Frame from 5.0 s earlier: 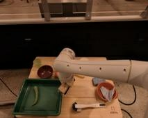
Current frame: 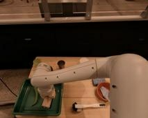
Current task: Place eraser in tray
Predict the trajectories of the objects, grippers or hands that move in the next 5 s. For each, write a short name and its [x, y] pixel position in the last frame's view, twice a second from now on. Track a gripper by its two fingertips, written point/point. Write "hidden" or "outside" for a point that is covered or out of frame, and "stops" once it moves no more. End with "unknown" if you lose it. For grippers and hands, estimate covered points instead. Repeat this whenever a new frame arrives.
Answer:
robot's right gripper: [49, 99]/[47, 99] [49, 100]/[47, 100] [49, 100]/[47, 100] [49, 100]/[48, 100] stops

